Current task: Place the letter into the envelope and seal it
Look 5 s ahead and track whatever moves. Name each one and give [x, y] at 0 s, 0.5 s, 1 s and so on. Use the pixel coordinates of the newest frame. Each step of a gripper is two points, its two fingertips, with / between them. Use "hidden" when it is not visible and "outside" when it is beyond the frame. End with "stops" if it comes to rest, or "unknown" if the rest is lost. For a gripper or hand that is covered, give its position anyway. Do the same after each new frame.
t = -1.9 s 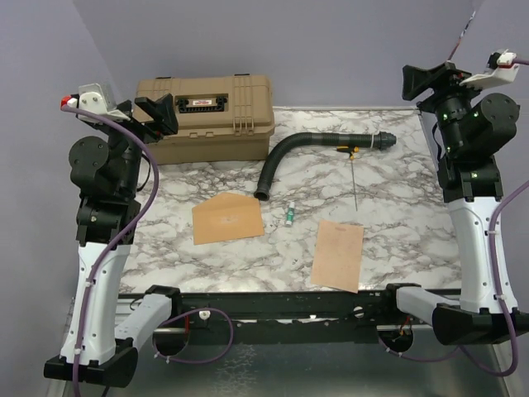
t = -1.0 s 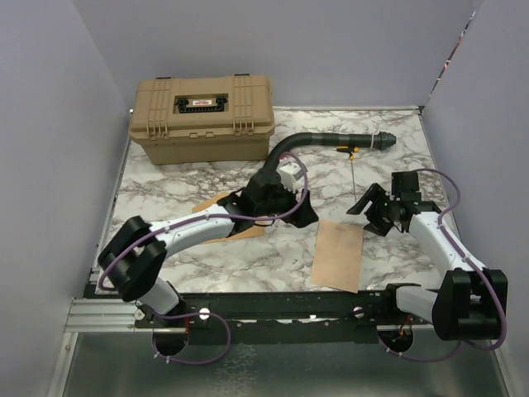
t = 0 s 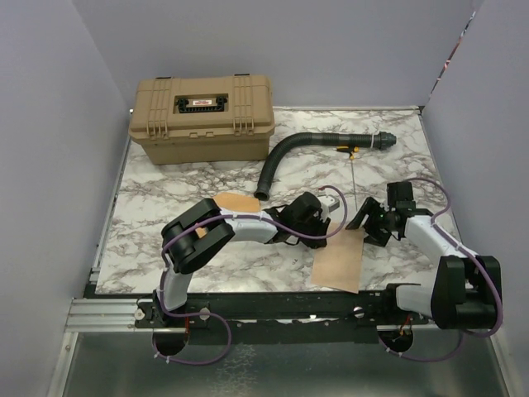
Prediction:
tan paper letter: [338, 257] [330, 252] [322, 246] [321, 245] [332, 205] [340, 148] [336, 117] [334, 111] [327, 115] [311, 131] [301, 143]
robot's left gripper: [324, 242]/[326, 244] [319, 236]/[319, 237] [310, 227]/[310, 227] [309, 227]/[310, 227] [300, 212]/[317, 217] [290, 122]/[316, 125] [297, 112]/[314, 116] [313, 121]/[315, 121] [307, 114]/[307, 114] [304, 108]/[304, 108] [304, 117]/[304, 117]
robot's right gripper: [348, 227]/[364, 239] [344, 229]/[353, 237] [339, 226]/[351, 238] [334, 227]/[340, 235] [341, 213]/[341, 213] [361, 129]/[361, 129] [357, 101]/[357, 101] [361, 93]/[361, 93] [356, 105]/[354, 104] [348, 134]/[347, 125] [343, 127]/[347, 116]

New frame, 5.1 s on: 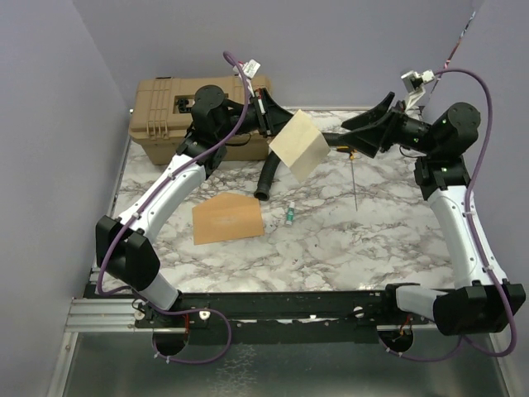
tan paper letter: [299, 146] [298, 150] [300, 147] [302, 141] [303, 143] [304, 152] [303, 155] [303, 146] [306, 129] [309, 122] [306, 126]
robot's left gripper: [305, 121]/[305, 121] [307, 125]/[307, 125] [294, 121]/[296, 121] [237, 113]/[248, 116] [290, 132]/[303, 147] [296, 140]/[302, 154] [303, 156]/[303, 156] [300, 149]/[300, 149] [303, 127]/[303, 127] [304, 121]/[304, 121] [298, 123]/[302, 125]
robot's right gripper: [339, 136]/[342, 124] [320, 158]/[318, 148] [318, 154]/[318, 154] [315, 142]/[315, 142] [309, 145]/[309, 145] [312, 150]/[312, 150] [310, 150]/[310, 150] [316, 139]/[319, 134] [318, 133]/[318, 136] [322, 123]/[318, 122] [316, 121]/[316, 121]

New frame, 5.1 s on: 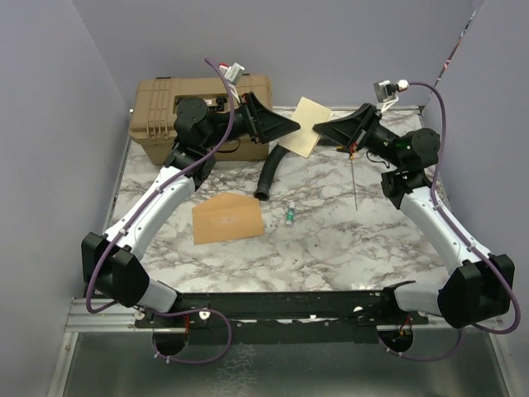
tan paper letter: [305, 127] [300, 144] [300, 142] [299, 141] [306, 163] [306, 174] [307, 180] [305, 187] [302, 193] [294, 193] [284, 193]
orange-brown envelope: [227, 220] [227, 220] [227, 220] [227, 220] [227, 220] [227, 220] [226, 223] [222, 231] [219, 237] stops
robot's left gripper: [294, 122]/[299, 124] [298, 130]/[298, 130] [296, 127]/[296, 127] [267, 140]/[283, 137] [198, 219]/[221, 205] [227, 182]/[234, 179] [251, 197]/[254, 197] [250, 217]/[253, 217] [211, 221]/[233, 205] [182, 261]/[198, 238] [183, 247]/[195, 231]
robot's right gripper: [315, 125]/[315, 125] [309, 140]/[309, 140] [303, 149]/[301, 148] [300, 145]/[300, 145] [307, 167]/[307, 167] [307, 176]/[307, 176] [310, 184]/[310, 184] [311, 189]/[311, 189] [301, 198]/[301, 198] [294, 198]/[294, 198] [285, 195]/[285, 195]

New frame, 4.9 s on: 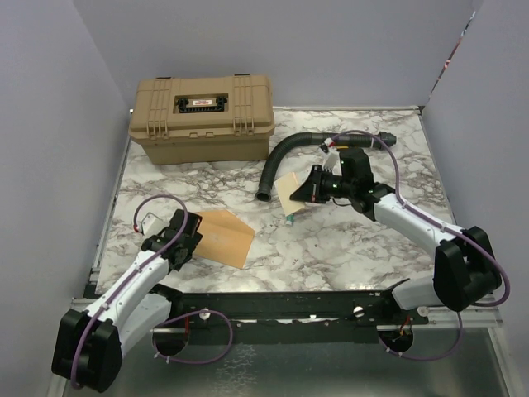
tan paper letter: [289, 194] [268, 196] [247, 207] [244, 220] [241, 224] [240, 224] [239, 225] [236, 232] hidden hidden hidden
orange-brown envelope: [219, 237] [227, 232] [233, 230] [237, 232] [239, 232] stops
robot's left gripper: [182, 257]/[194, 239] [193, 228]/[206, 214] [200, 222]/[218, 210] [210, 229]/[225, 217] [211, 231]/[226, 217] [209, 234]/[224, 220] [209, 235]/[222, 223] [216, 235]/[224, 225] [217, 234]/[225, 225] [203, 234]/[218, 222] [194, 215]/[216, 202]
robot's right gripper: [291, 197]/[291, 197] [268, 201]/[268, 201] [246, 204]/[246, 204] [245, 223]/[245, 223] [239, 226]/[245, 225] [244, 217]/[250, 217] [241, 219]/[250, 218] [235, 226]/[244, 225] [232, 226]/[241, 225] [256, 191]/[269, 190] [289, 202]/[301, 203]

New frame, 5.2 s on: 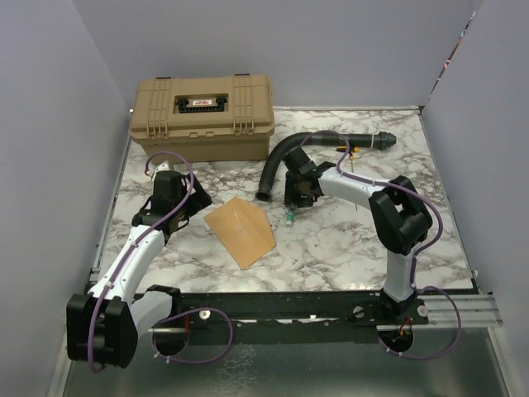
green and white glue stick: [290, 214] [291, 217] [291, 218] [286, 176] [270, 159] [268, 163] [268, 170] [263, 174] [260, 172] stops
robot's left gripper: [186, 211]/[209, 197] [191, 208]/[214, 195] [195, 208]/[217, 195] [222, 187]/[240, 178] [270, 168]/[280, 165] [275, 168]/[277, 168] [274, 177]/[275, 179] [271, 180]/[272, 182] [267, 179]/[268, 181] [266, 176]/[267, 178] [266, 175]/[267, 176]
robot's right gripper: [288, 204]/[299, 205] [290, 205]/[297, 206] [291, 209]/[295, 209] [287, 165]/[290, 167] [271, 148]/[273, 150] [266, 149]/[271, 154] [261, 158]/[269, 160] [266, 167]/[268, 167] [301, 135]/[302, 136] [326, 161]/[329, 162] [329, 196]/[333, 196]

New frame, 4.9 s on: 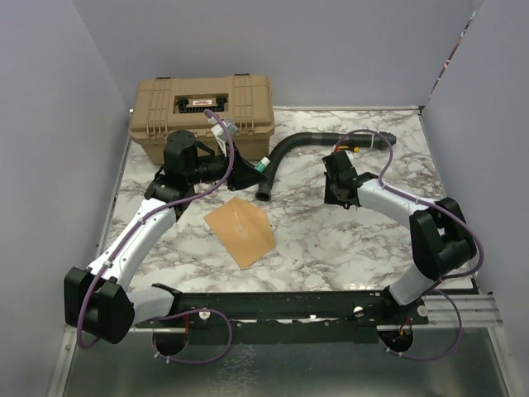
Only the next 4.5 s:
green and white glue stick: [260, 168] [260, 168] [260, 166] [264, 150] [270, 146] [270, 146] [271, 173] [271, 175] [269, 161] [264, 137]
robot's left gripper: [266, 175]/[267, 176] [266, 175]/[267, 177] [266, 174]/[267, 176] [269, 150]/[270, 151] [281, 151]/[281, 153] [282, 152]/[283, 153] [273, 158]/[277, 167] [277, 174]/[278, 175] [274, 161]/[275, 161] [269, 129]/[269, 129]
robot's right gripper: [330, 198]/[334, 198] [323, 197]/[331, 197] [321, 185]/[337, 187] [290, 136]/[299, 137] [278, 133]/[278, 130] [272, 137]/[272, 136] [272, 158]/[272, 157] [271, 162]/[271, 162] [275, 162]/[281, 152] [269, 152]/[277, 145]

